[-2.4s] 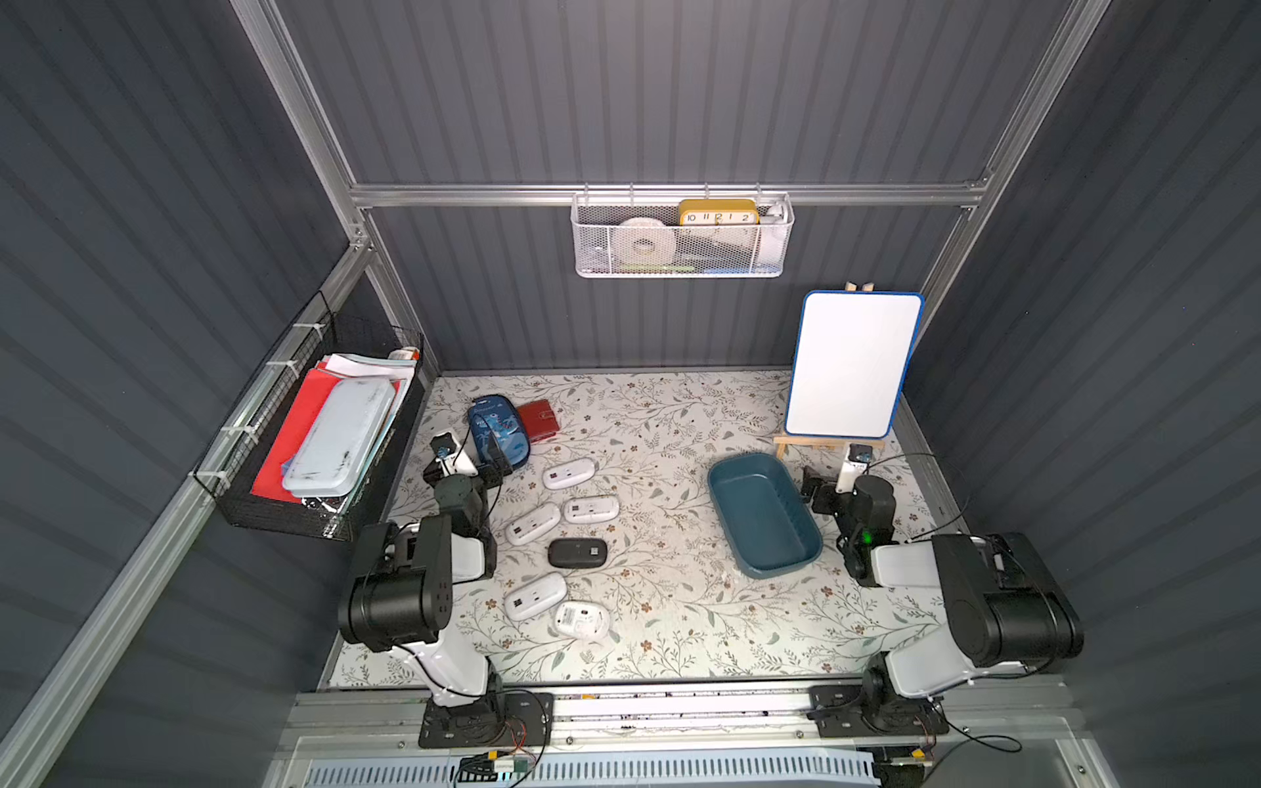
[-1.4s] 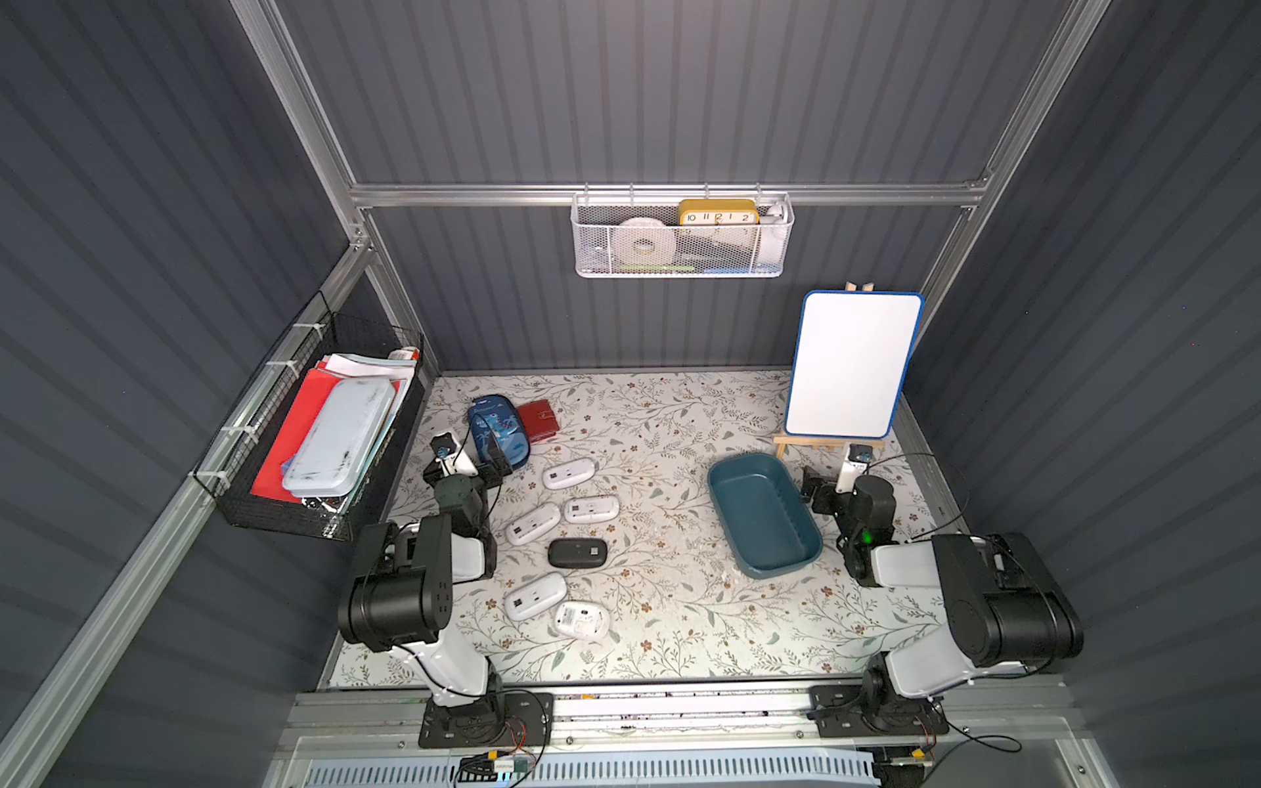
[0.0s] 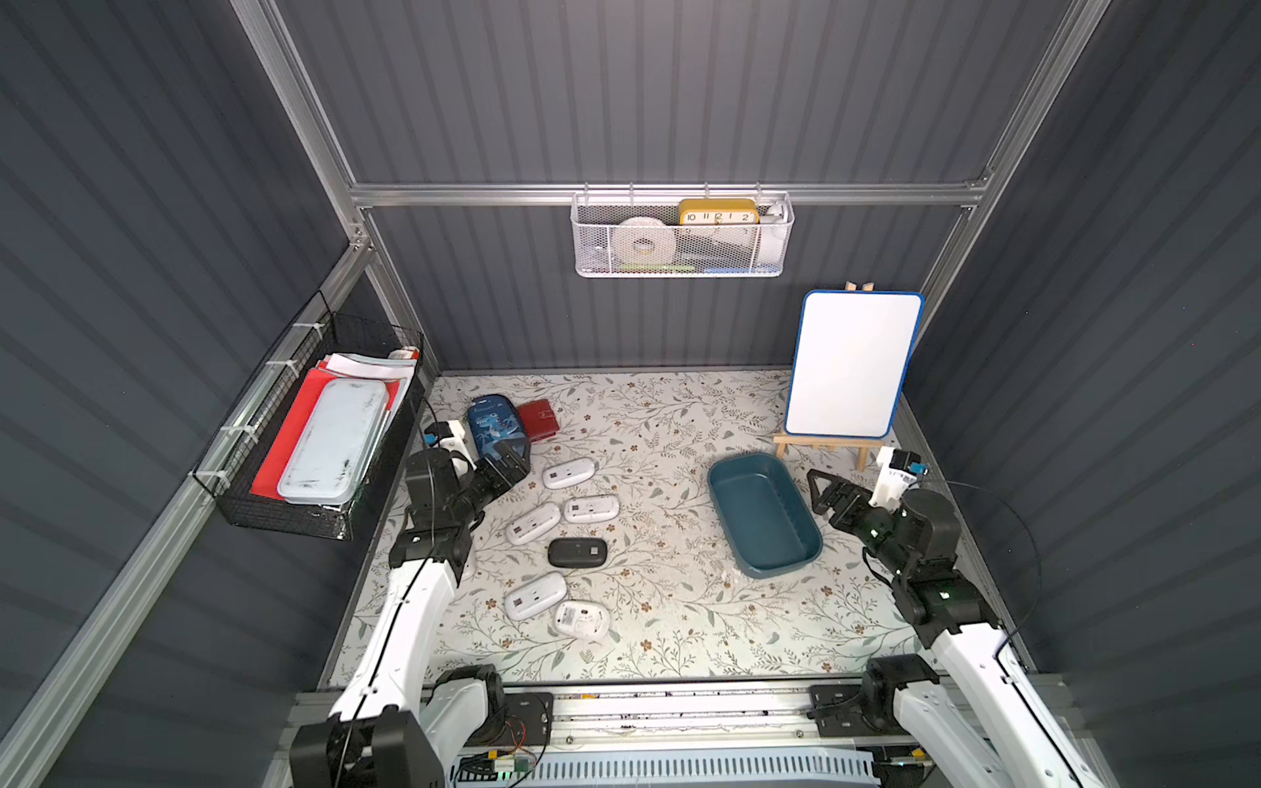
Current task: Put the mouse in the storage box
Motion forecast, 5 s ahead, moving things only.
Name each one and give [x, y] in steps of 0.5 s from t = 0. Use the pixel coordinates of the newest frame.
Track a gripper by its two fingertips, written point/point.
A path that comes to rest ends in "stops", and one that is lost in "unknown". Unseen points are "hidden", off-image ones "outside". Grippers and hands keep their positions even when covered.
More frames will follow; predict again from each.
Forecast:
rounded white mouse: [579, 619] [579, 619] hidden hidden hidden [593, 607] [593, 605] [603, 604] [613, 603] hidden hidden
robot's left gripper: [495, 467]/[528, 445] [586, 542]/[618, 526] [586, 598]/[624, 574] [582, 631]/[625, 605] [577, 641]/[623, 614] [577, 605]/[620, 577] [576, 593]/[619, 569] [592, 584]/[627, 573] [601, 586]/[646, 582] [606, 601]/[644, 601] [614, 600]/[646, 600]
robot's right gripper: [810, 473]/[844, 485] [767, 513]/[803, 512] stops

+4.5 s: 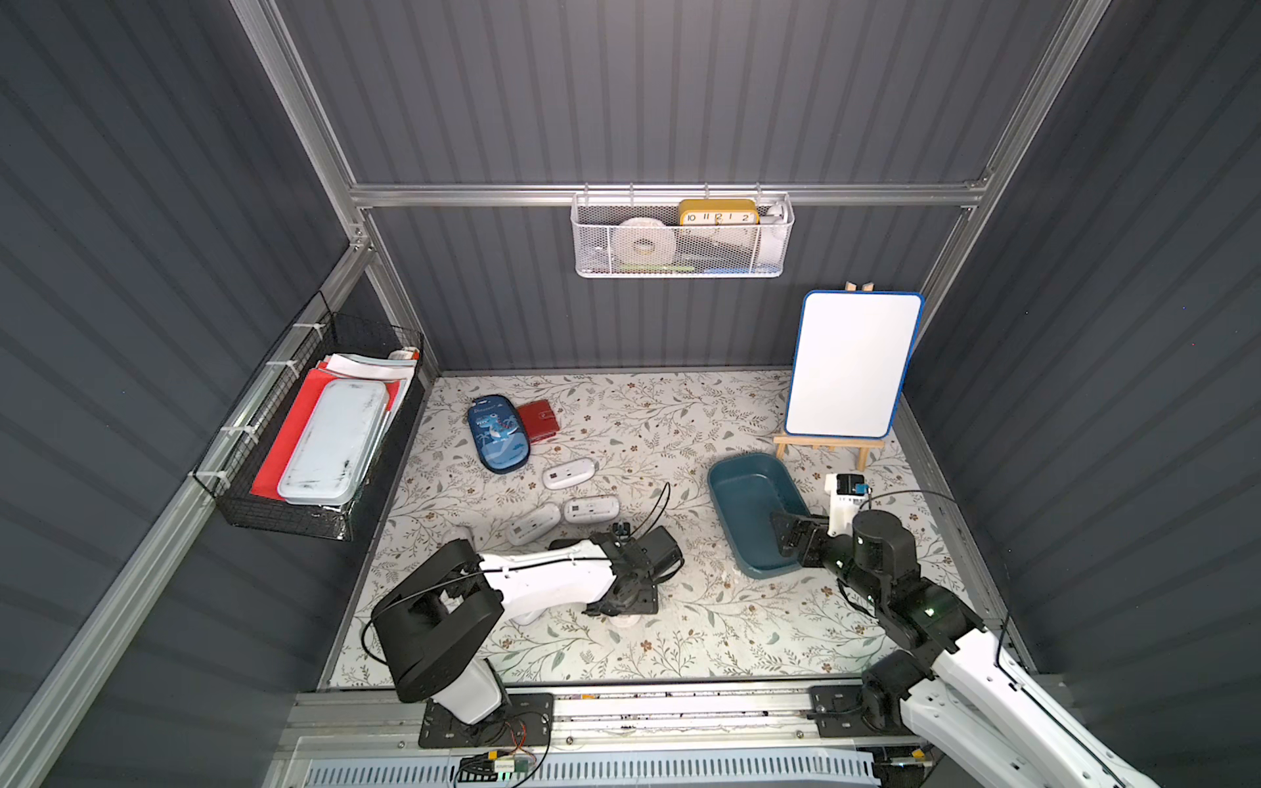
robot's left gripper: [606, 601]/[644, 601] [614, 600]/[646, 600] [643, 463]/[679, 466] [650, 449]/[681, 469] [663, 459]/[692, 485] [667, 465]/[695, 492] [662, 470]/[691, 499] [580, 477]/[638, 479] [569, 505]/[625, 497] stops
robot's right gripper: [773, 514]/[810, 515] [772, 514]/[810, 515] [760, 493]/[789, 491] [730, 476]/[744, 474] [690, 472]/[704, 467] [671, 478]/[684, 471] [667, 483]/[674, 479] [710, 459]/[724, 455] [751, 465]/[764, 460] [755, 470]/[767, 464] [761, 462]/[773, 457]

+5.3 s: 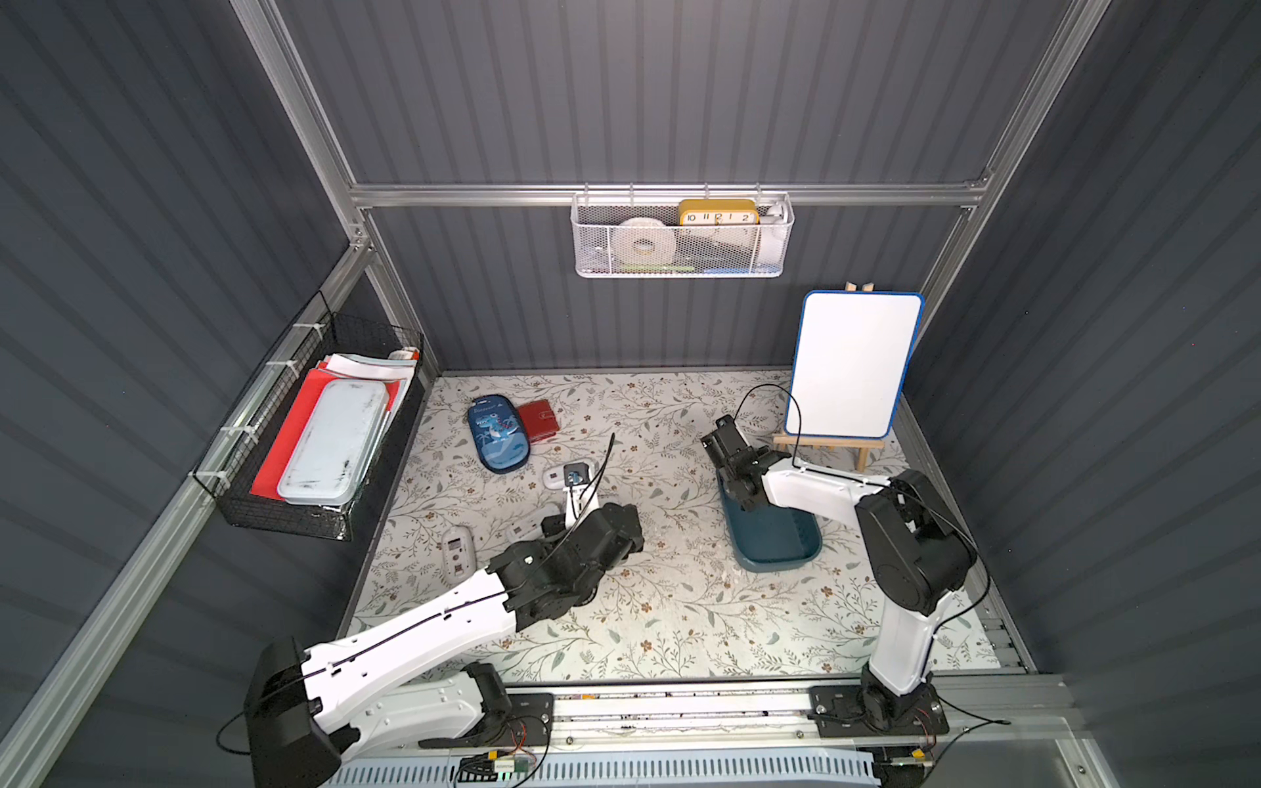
slim white mouse: hidden hidden [534, 601] [535, 601] [543, 605] [556, 620] [571, 640] [585, 652] [602, 662] [607, 665] [624, 628]
robot's left gripper: [573, 513]/[628, 506] [576, 515]/[630, 508] [544, 542]/[590, 517] [516, 574]/[551, 536] [530, 581]/[564, 543] [552, 605]/[591, 572] [561, 621]/[602, 591] [566, 644]/[608, 615] [589, 647]/[633, 629] [595, 650]/[640, 645] [599, 651]/[629, 650]
robot's right gripper: [745, 469]/[767, 458] [731, 475]/[764, 461] [718, 509]/[756, 494] [708, 523]/[745, 504] stops

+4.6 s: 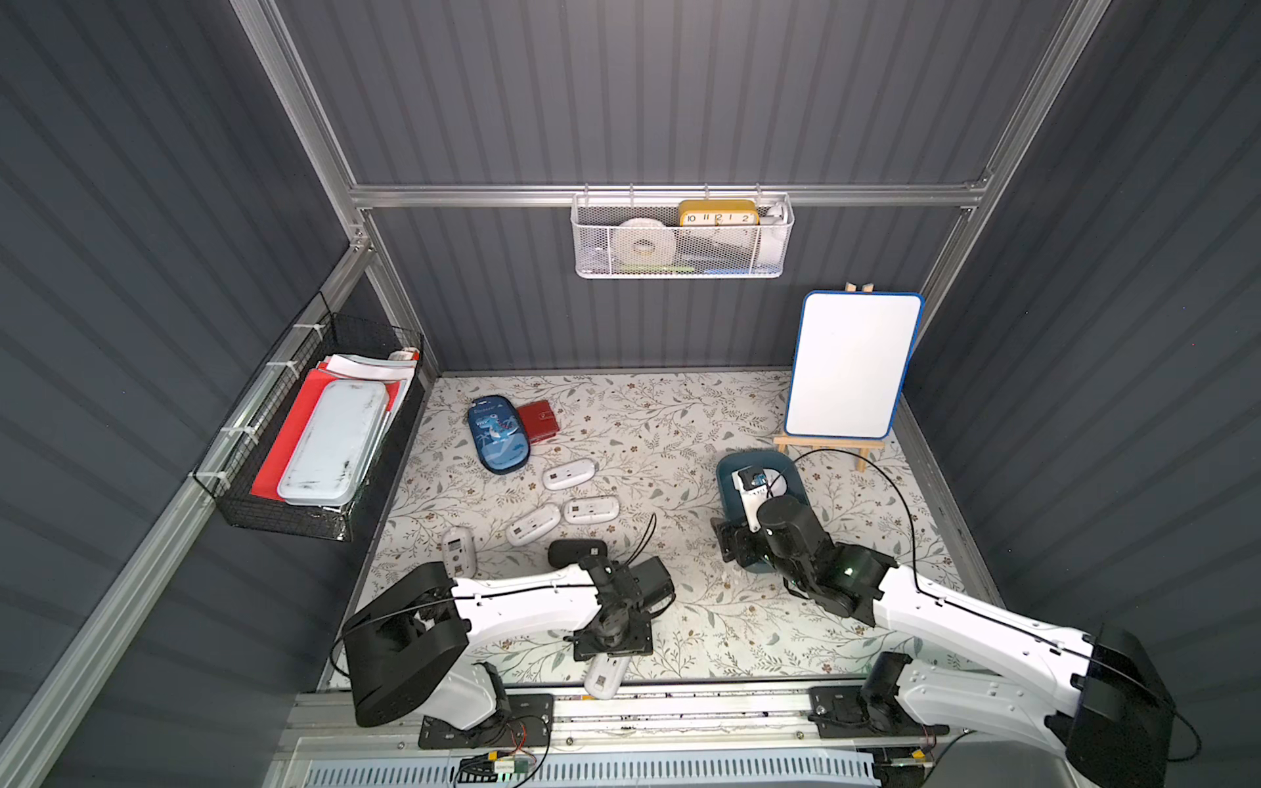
slim white mouse: [607, 666] [628, 618] [650, 571] [676, 514] [685, 499] [687, 498] hidden hidden hidden hidden hidden
robot's left gripper: [595, 650]/[638, 648] [599, 651]/[629, 650] [637, 572]/[664, 562] [664, 482]/[685, 469] [672, 484]/[693, 471] [673, 487]/[694, 473] [659, 495]/[697, 472] [606, 499]/[647, 475] [595, 516]/[638, 494] stops
robot's right gripper: [713, 519]/[752, 502] [713, 519]/[752, 502] [716, 515]/[754, 499] [715, 525]/[747, 510] [678, 532]/[708, 519] [668, 511]/[687, 505] [681, 500]/[691, 496] [750, 500]/[760, 492] [771, 518]/[776, 507] [768, 502]/[774, 485] [764, 516]/[775, 481]

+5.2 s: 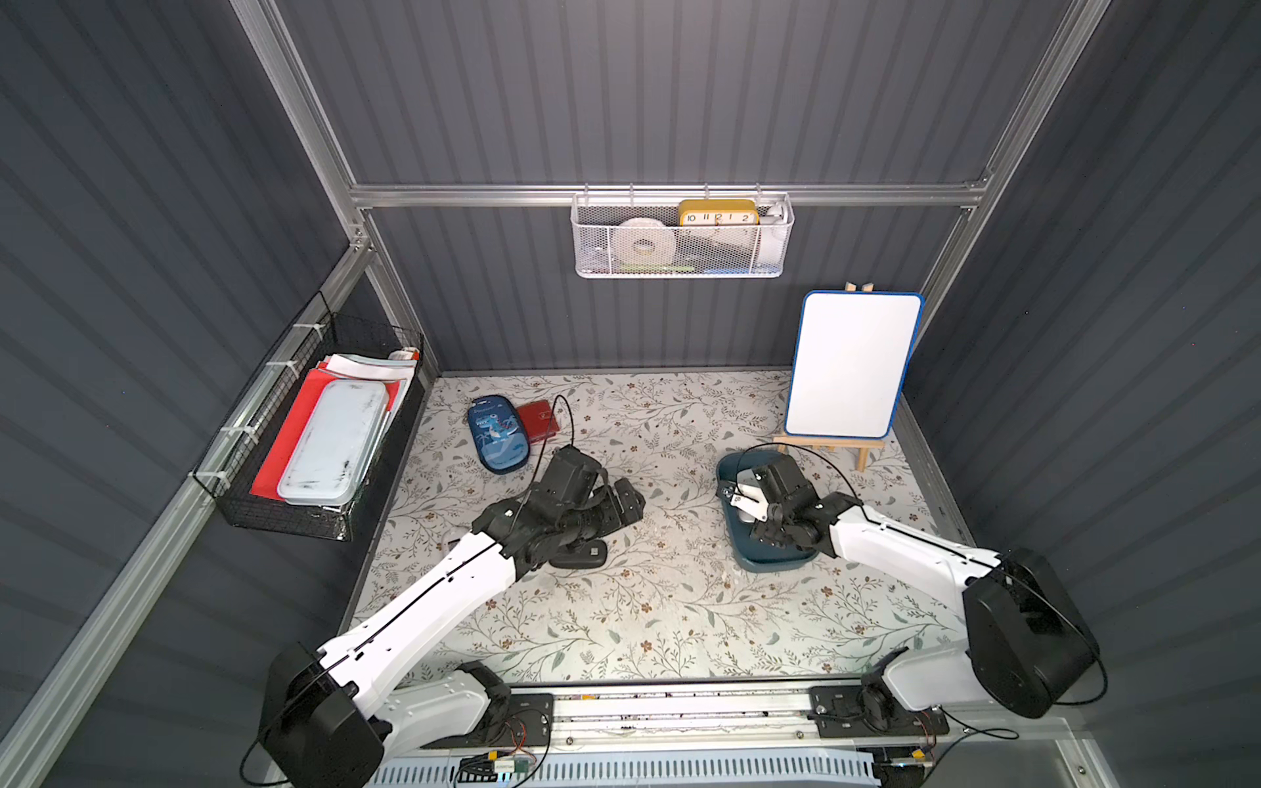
black mouse: [577, 554] [577, 554] [577, 554] [577, 554] [581, 559] [590, 566] [599, 569] [609, 566] [623, 561] [634, 522] [644, 485]
robot's left gripper: [597, 520]/[641, 500] [597, 519]/[641, 499] [598, 518]/[642, 499] [578, 503]/[618, 483] [573, 539]/[613, 518] [571, 562]/[609, 540] [583, 571]/[621, 552] [592, 567]/[623, 558] [603, 571]/[631, 562] [619, 473]/[648, 473] [633, 460]/[662, 476]
robot's right gripper: [764, 522]/[776, 482] [770, 533]/[782, 496] [763, 515]/[782, 480] [754, 499]/[792, 471] [751, 506]/[789, 480] [750, 506]/[787, 481] [750, 507]/[787, 482] [750, 507]/[788, 481] [752, 504]/[791, 480] [736, 485]/[764, 472] [671, 473]/[687, 470]

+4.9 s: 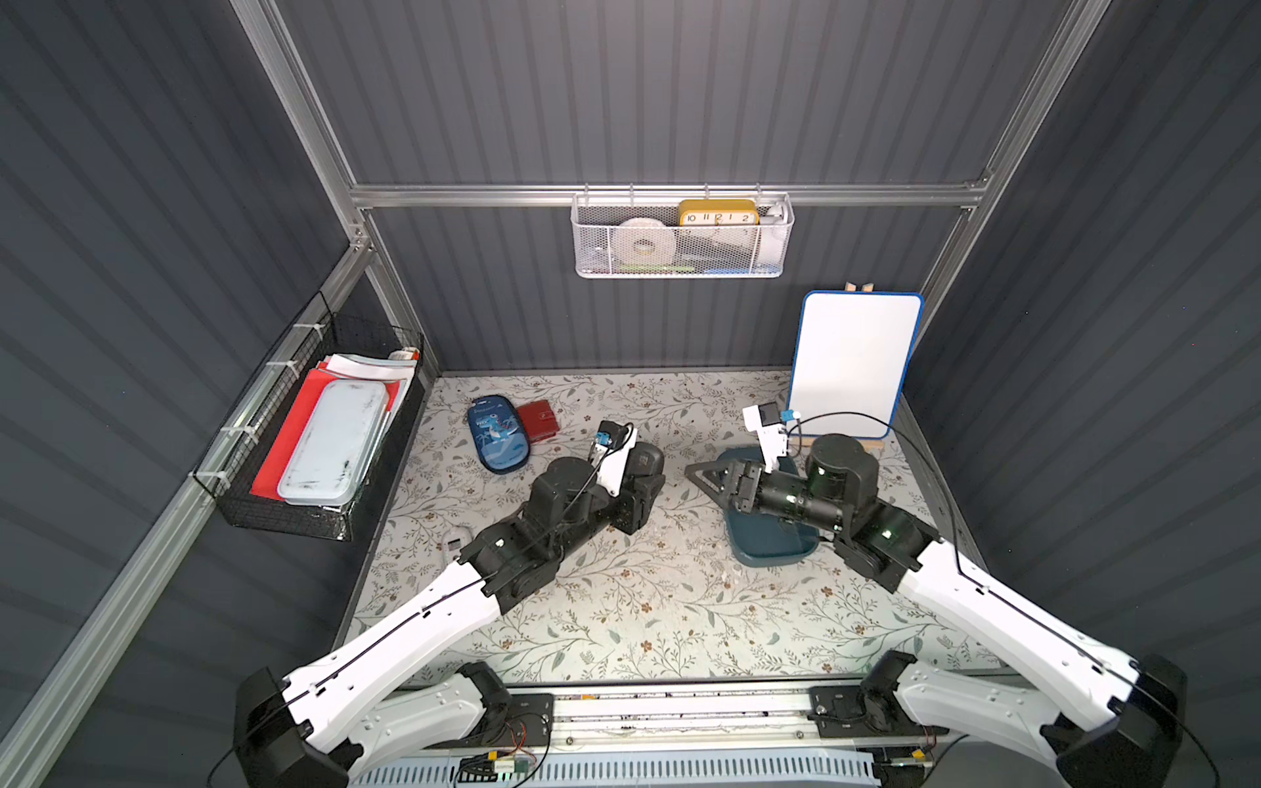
black mouse: [642, 485] [652, 485] [656, 485] [677, 483] [760, 510] hidden hidden hidden hidden [761, 538] [761, 538]
robot's left gripper: [630, 462]/[659, 476] [639, 463]/[666, 481] [641, 470]/[667, 488] [622, 475]/[668, 495] [602, 499]/[648, 506] [601, 511]/[648, 514] [601, 517]/[649, 519] [605, 517]/[653, 519] [603, 517]/[652, 518] [580, 517]/[625, 509] [574, 517]/[618, 510]
robot's right gripper: [686, 470]/[703, 468] [643, 468]/[660, 465] [640, 466]/[648, 464] [663, 463]/[672, 459] [764, 487]/[776, 483] [770, 499]/[780, 493] [769, 509]/[778, 503] [747, 524]/[769, 505] [741, 508]/[774, 486] [733, 530]/[766, 510] [727, 537]/[765, 515]

